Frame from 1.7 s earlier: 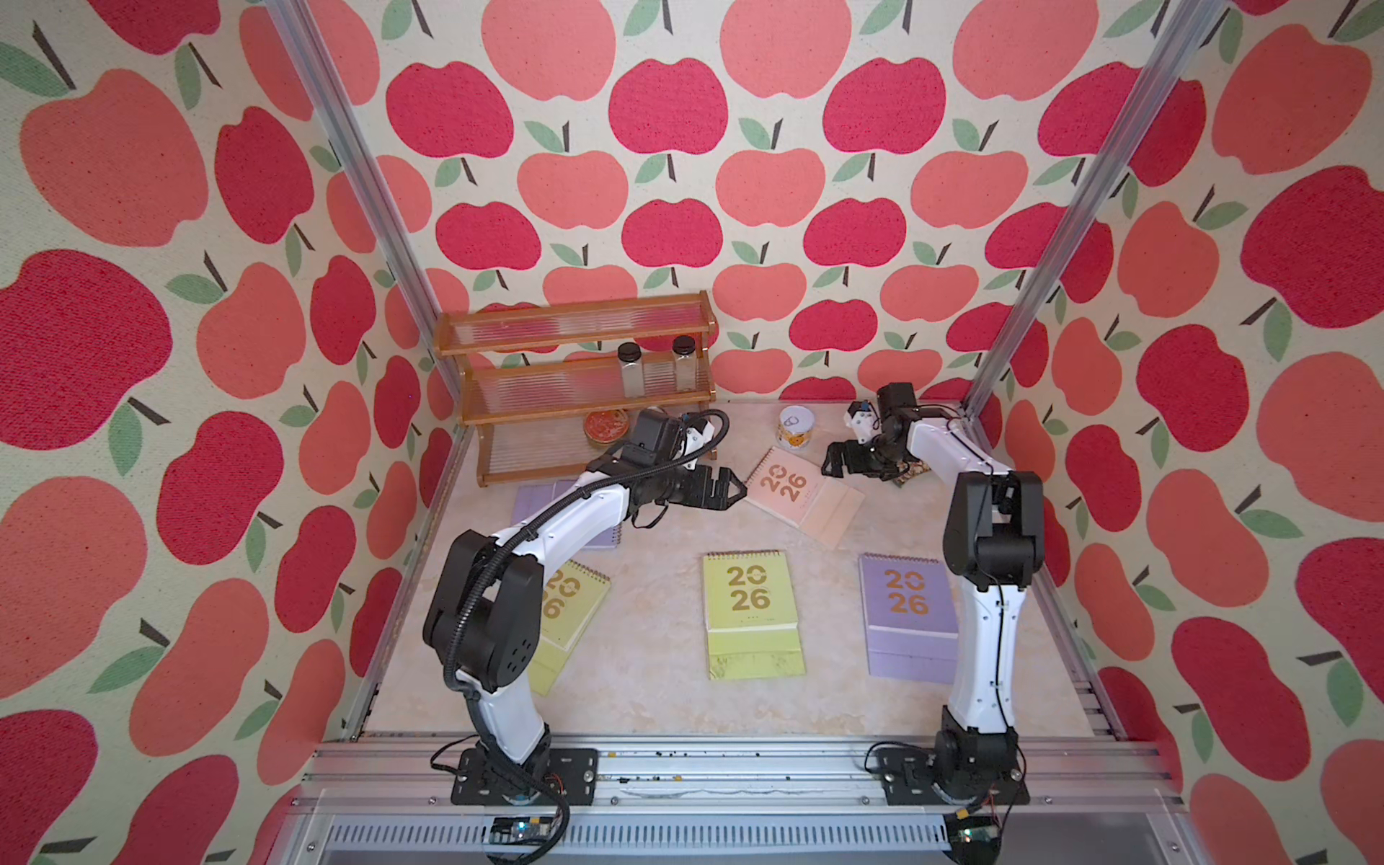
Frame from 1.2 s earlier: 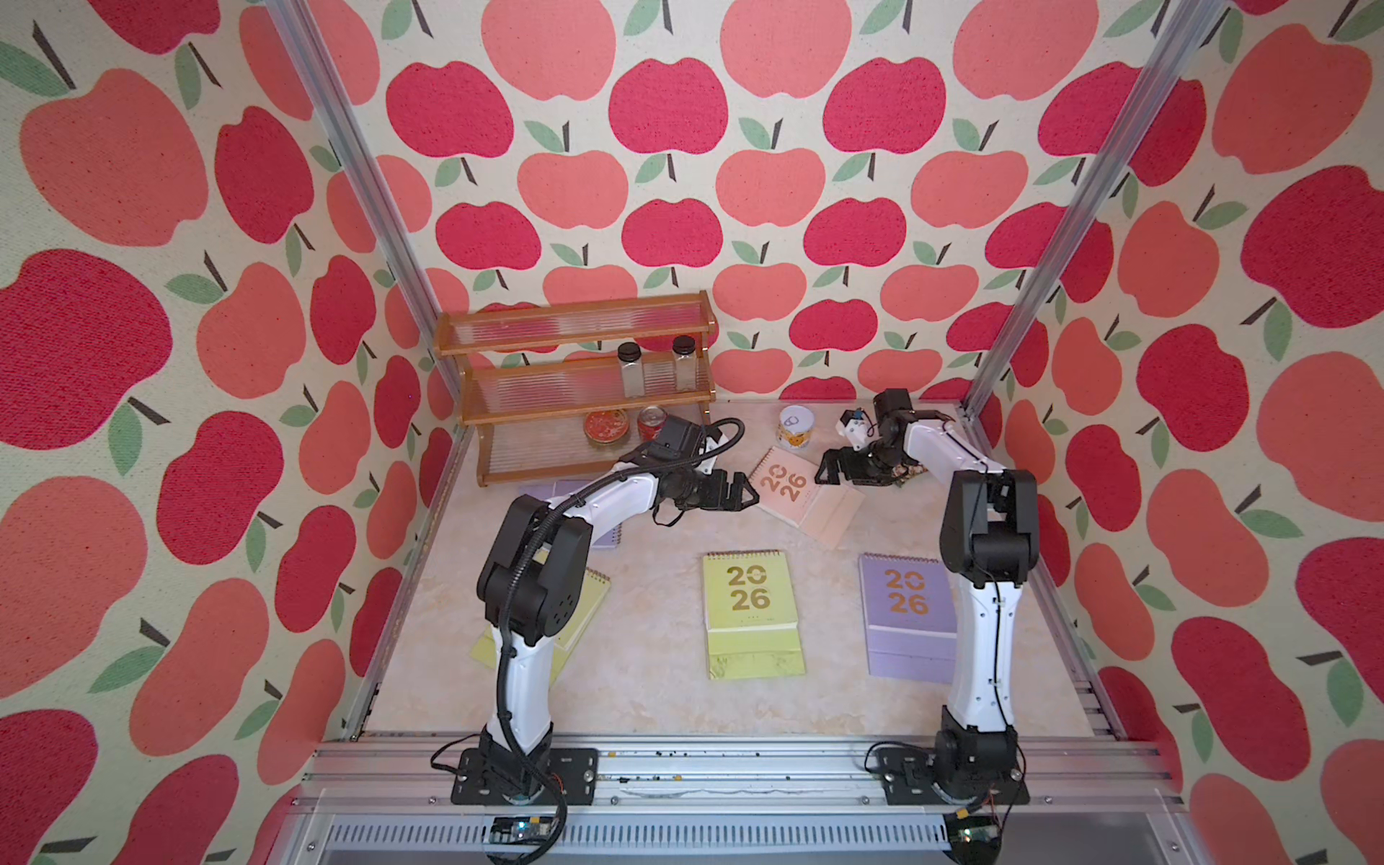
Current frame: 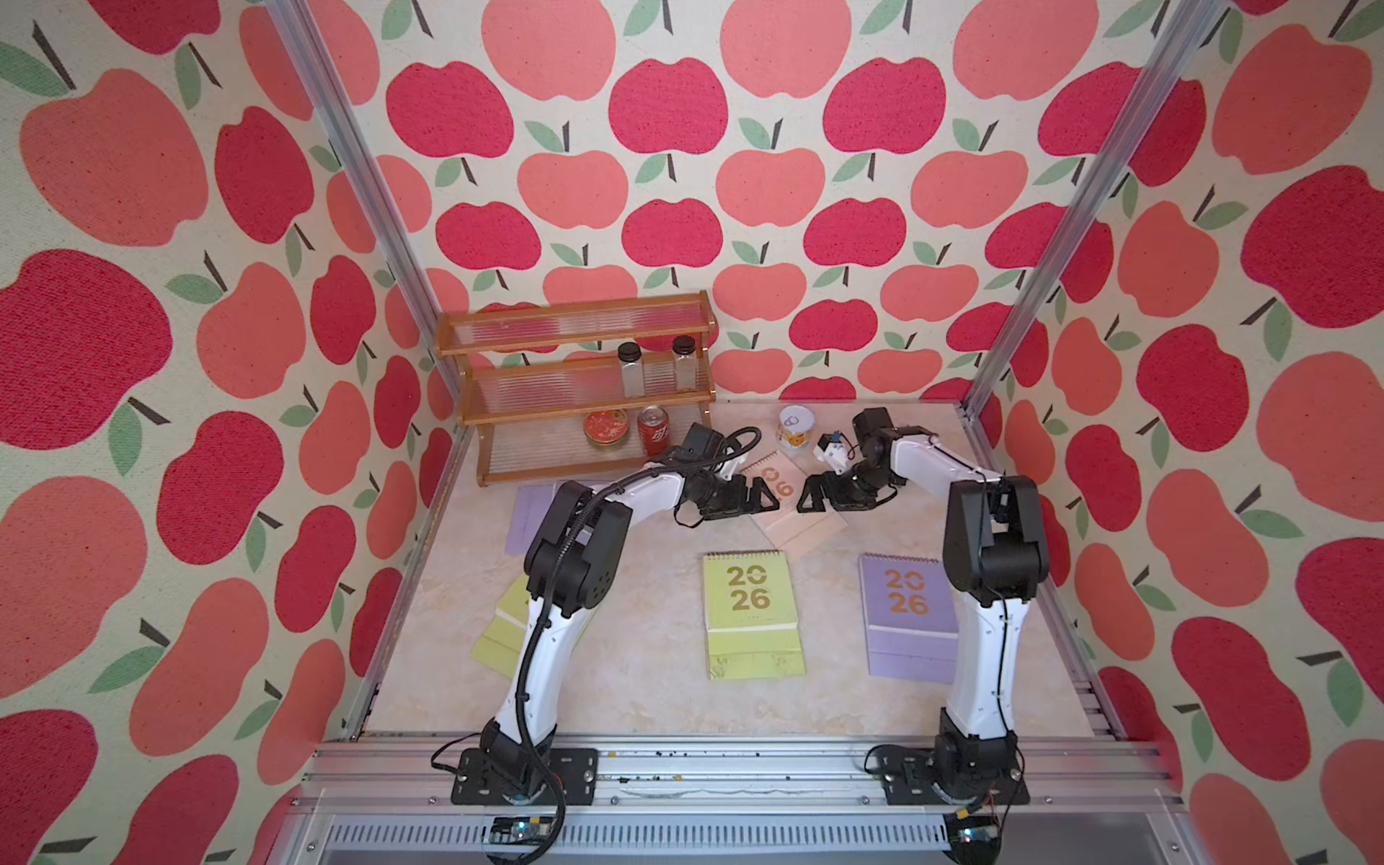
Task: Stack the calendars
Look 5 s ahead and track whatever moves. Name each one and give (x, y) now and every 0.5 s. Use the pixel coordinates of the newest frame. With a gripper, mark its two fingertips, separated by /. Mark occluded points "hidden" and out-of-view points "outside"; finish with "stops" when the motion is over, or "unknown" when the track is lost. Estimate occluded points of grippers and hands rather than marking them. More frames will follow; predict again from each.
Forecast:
pink 2026 calendar: (789, 502) (789, 502) (789, 502) (786, 502) (782, 493) (779, 488) (793, 461) (774, 508) (743, 571) (743, 589) (745, 597)
robot's left gripper: (741, 512)/(777, 506) (741, 512)/(777, 506) (743, 511)/(779, 504) (742, 509)/(777, 501) (739, 507)/(774, 498) (742, 505)/(776, 497) (731, 504)/(767, 497) (685, 451)/(727, 450) (655, 446)/(702, 447) stops
robot's right gripper: (799, 509)/(835, 508) (799, 492)/(834, 493) (793, 492)/(822, 494) (793, 493)/(816, 495) (793, 479)/(811, 482) (780, 488)/(787, 490) (799, 461)/(803, 461) (782, 519)/(785, 520) (751, 570)/(753, 572) (748, 590)/(751, 592) (754, 599)/(757, 601)

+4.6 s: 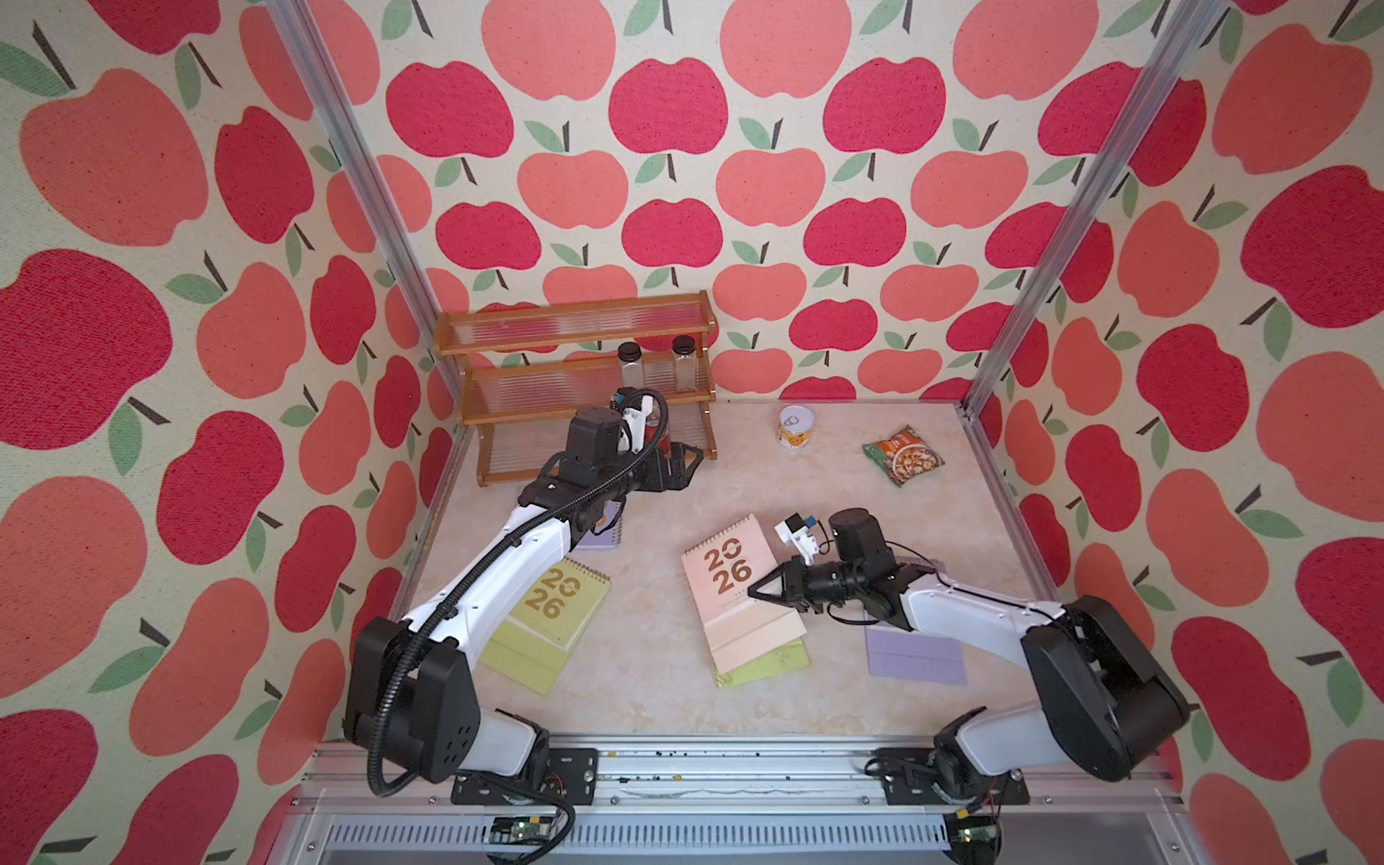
robot's left gripper: (652, 453)/(699, 454) (652, 453)/(699, 454) (652, 453)/(699, 454) (653, 455)/(699, 455) (652, 457)/(699, 458) (650, 458)/(696, 459) (642, 458)/(689, 457) (633, 482)/(680, 480) stops
robot's right gripper: (749, 592)/(752, 593) (754, 600)/(757, 602) (753, 603)/(756, 605) (752, 607)/(755, 609) (759, 617)/(776, 623) (762, 602)/(803, 605) (763, 595)/(808, 595) (745, 568)/(789, 567) (743, 552)/(786, 550) (736, 549)/(777, 547) (731, 551)/(771, 548)

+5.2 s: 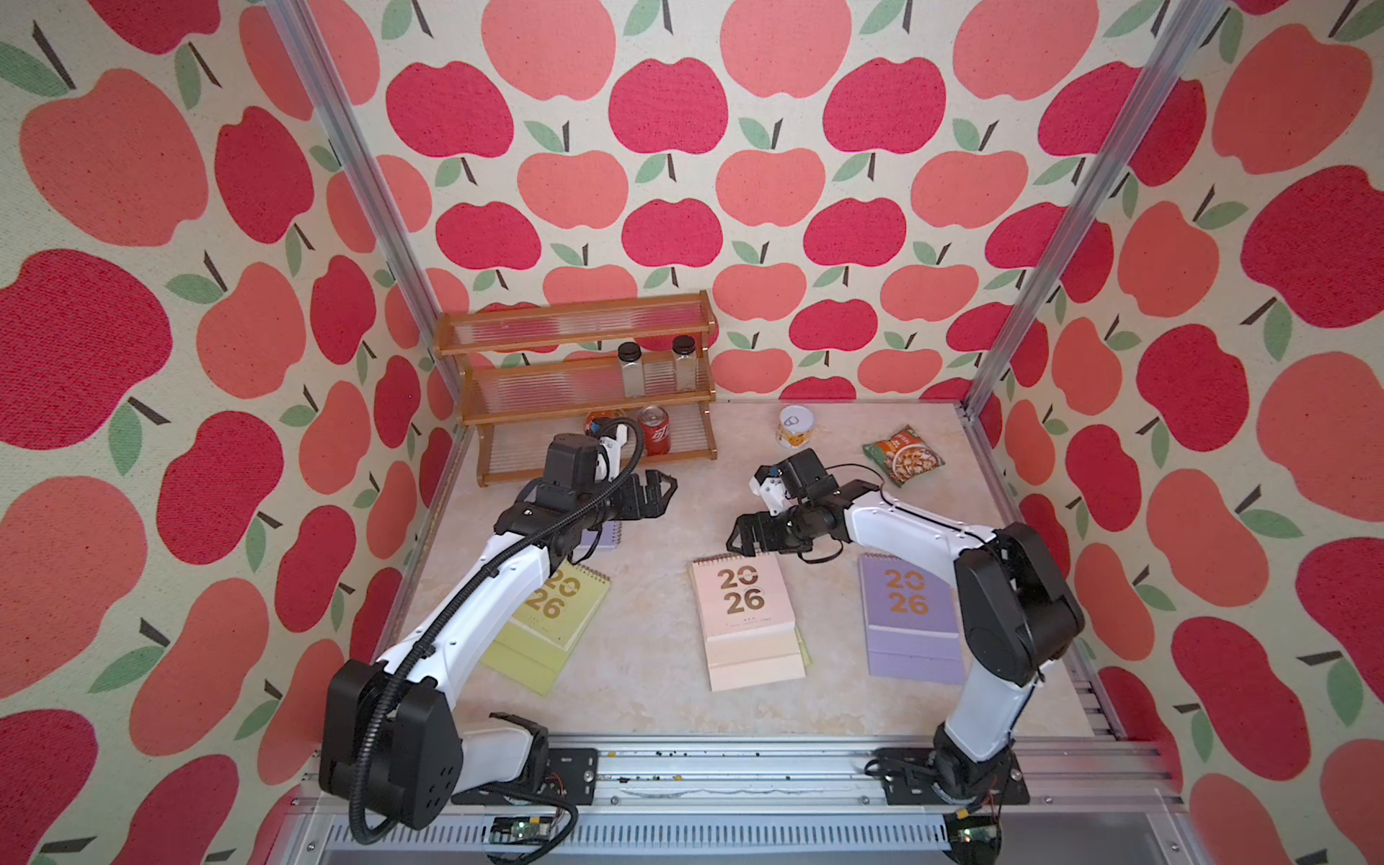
robot's left gripper: (625, 487)/(673, 484) (655, 551)/(703, 556) (685, 639)/(738, 653) (696, 662)/(749, 675) (705, 662)/(758, 675) (704, 664)/(757, 677) (712, 660)/(765, 675) (676, 601)/(728, 603) (622, 548)/(673, 540) stops
robot's right gripper: (728, 546)/(768, 544) (742, 551)/(784, 549) (761, 567)/(804, 567) (766, 578)/(809, 578) (767, 578)/(810, 578) (767, 578)/(810, 579) (763, 581)/(806, 581) (754, 589)/(798, 587) (742, 595)/(786, 590) (737, 589)/(782, 586) (750, 630)/(797, 626)

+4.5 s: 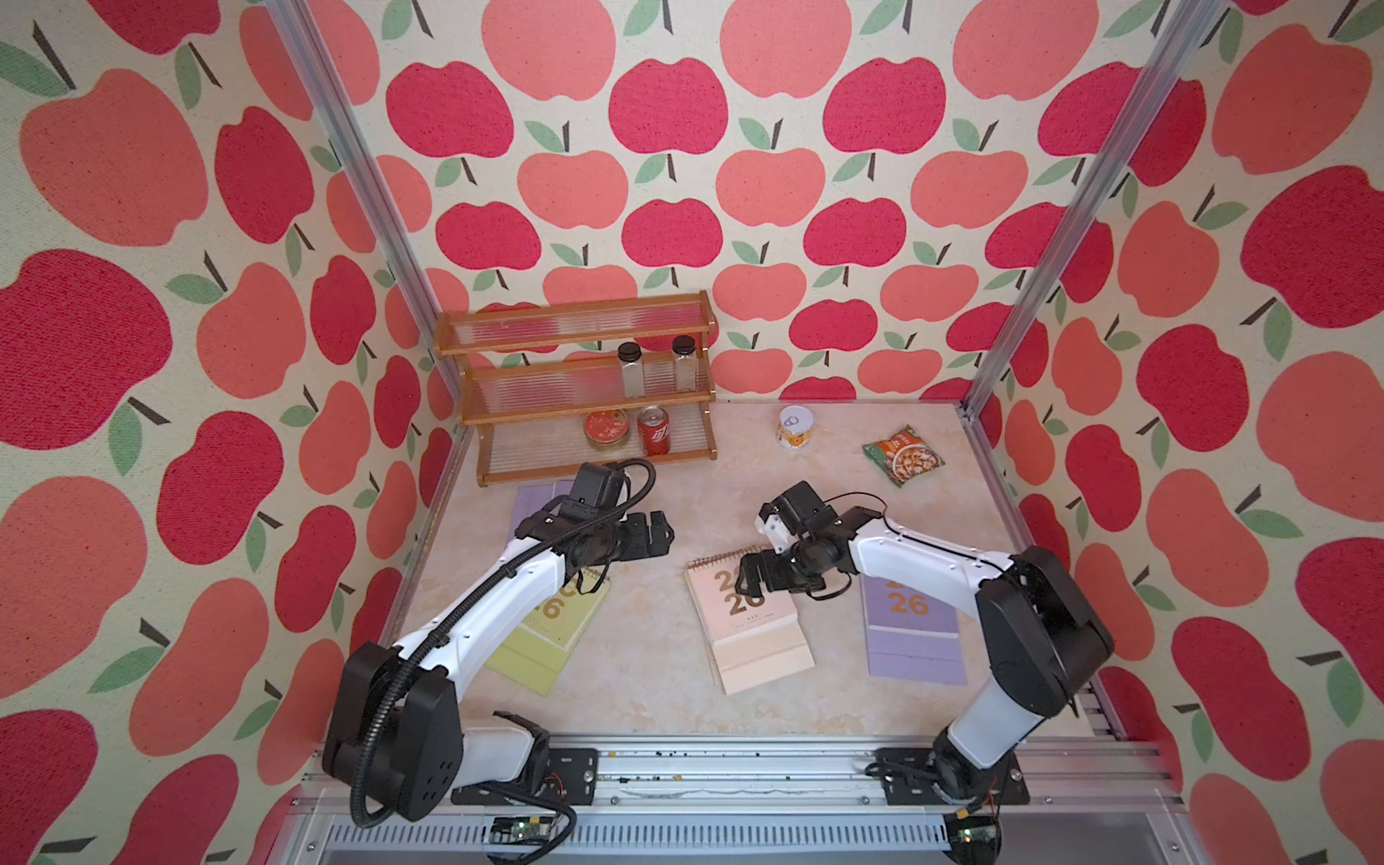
purple 2026 calendar: (910, 616) (910, 616) (910, 616) (910, 616) (910, 616) (910, 616) (910, 616) (910, 616) (910, 616) (878, 614) (872, 614)
robot's left gripper: (619, 543)/(670, 535) (617, 543)/(667, 535) (617, 543)/(667, 535) (615, 536)/(665, 528) (614, 530)/(664, 522) (616, 530)/(665, 523) (632, 506)/(680, 503) (695, 474)/(740, 481) (756, 487)/(798, 497) (795, 509)/(837, 518) (801, 550)/(846, 557)
robot's right gripper: (737, 589)/(782, 586) (750, 630)/(797, 626) (740, 630)/(787, 629) (730, 624)/(776, 623) (733, 638)/(780, 635) (728, 635)/(775, 633) (814, 568)/(864, 579) (922, 570)/(970, 603) (911, 576)/(955, 611) (875, 566)/(914, 596) (870, 573)/(910, 604)

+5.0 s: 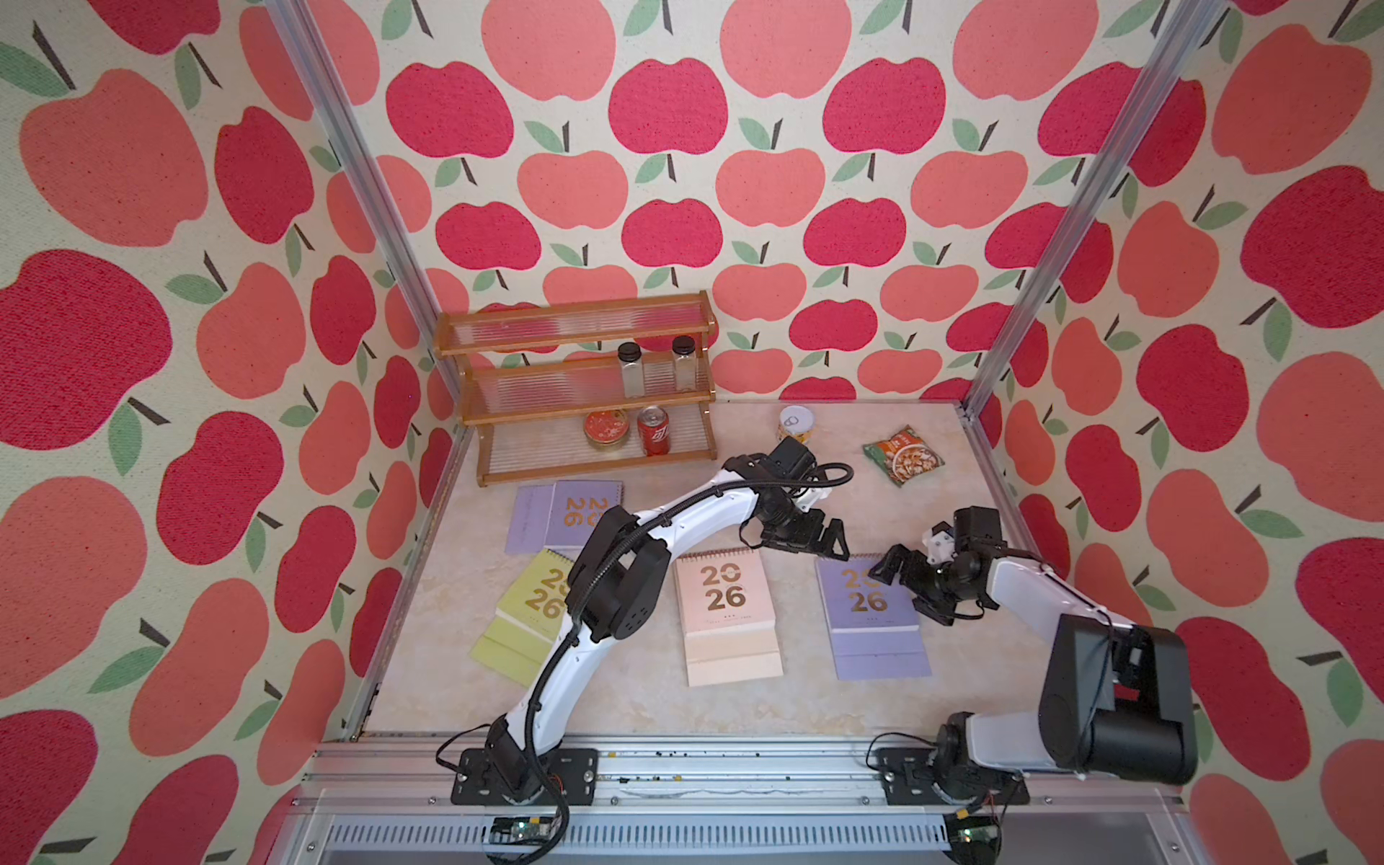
purple 2026 calendar: (872, 614) (870, 614) (868, 614) (860, 605) (851, 594) (843, 588) (840, 579) (860, 547) (787, 555) (732, 571) (722, 588)
robot's left gripper: (801, 550)/(846, 557) (805, 570)/(852, 577) (810, 579)/(856, 585) (813, 581)/(859, 586) (808, 575)/(853, 576) (807, 572)/(851, 570) (807, 568)/(850, 566) (780, 489)/(823, 493) (670, 453)/(718, 458) (623, 467)/(672, 467) (619, 469)/(668, 468)
robot's right gripper: (870, 573)/(910, 604) (870, 579)/(910, 609) (867, 582)/(906, 612) (864, 577)/(900, 607) (864, 552)/(891, 575) (859, 554)/(873, 568) (857, 569)/(860, 572) (879, 527)/(883, 529) (795, 533)/(797, 534) (739, 551)/(741, 553) (734, 565)/(737, 567)

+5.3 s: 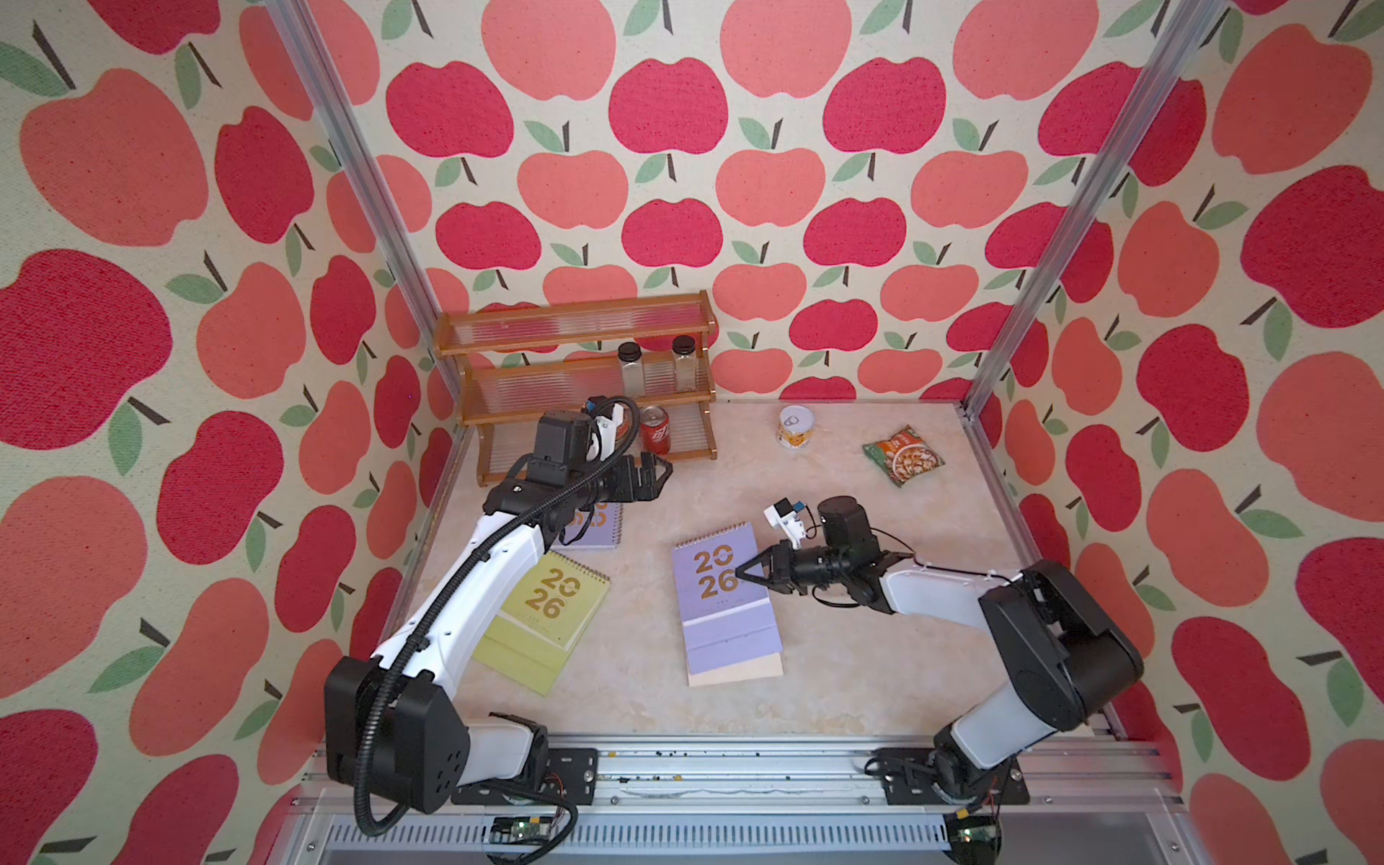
robot's right gripper: (737, 573)/(739, 575) (737, 579)/(740, 581) (739, 582)/(742, 584) (736, 577)/(739, 579) (743, 571)/(745, 573) (747, 579)/(749, 581) (750, 578)/(773, 589) (741, 583)/(780, 588) (730, 583)/(770, 586) (723, 583)/(763, 585) (735, 568)/(776, 570)

